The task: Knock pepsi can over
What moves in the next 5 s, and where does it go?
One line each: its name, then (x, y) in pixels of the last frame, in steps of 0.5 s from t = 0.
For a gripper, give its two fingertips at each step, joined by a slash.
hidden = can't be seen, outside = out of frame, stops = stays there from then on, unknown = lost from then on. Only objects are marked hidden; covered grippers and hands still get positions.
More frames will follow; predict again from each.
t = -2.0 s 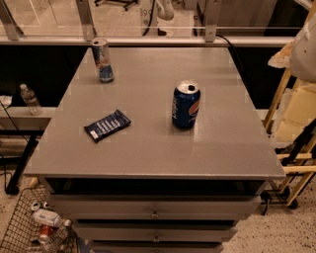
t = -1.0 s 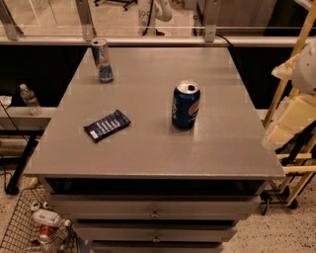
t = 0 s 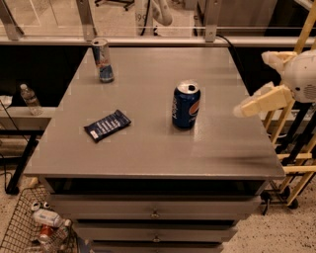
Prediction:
white robot gripper with yellow fingers: (236, 112)/(263, 56) (219, 103)/(242, 49) (208, 100)/(218, 50) (199, 107)/(209, 58) (191, 113)/(200, 66) (189, 117)/(200, 70) (188, 121)/(200, 73) (185, 122)/(198, 75) (183, 123)/(196, 76) (178, 119)/(189, 80) (181, 114)/(191, 80)

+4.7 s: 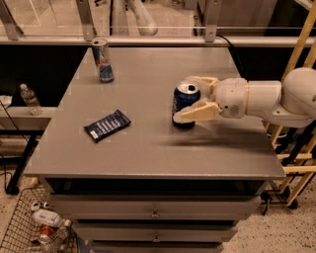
blue Pepsi can: (186, 105) (194, 102) (201, 98) (204, 96) (200, 98) (196, 100) (191, 105) (187, 111) (188, 115) (189, 116) (190, 117)
white robot gripper with yellow fingers: (176, 118)/(187, 81) (183, 112)/(193, 80) (191, 106)/(200, 78) (196, 105)/(201, 79) (195, 111)/(192, 85) (195, 118)/(183, 90) (194, 124)/(175, 98) (193, 128)/(169, 107) (193, 130)/(169, 109) (194, 131)/(169, 110) (197, 133)/(168, 110)

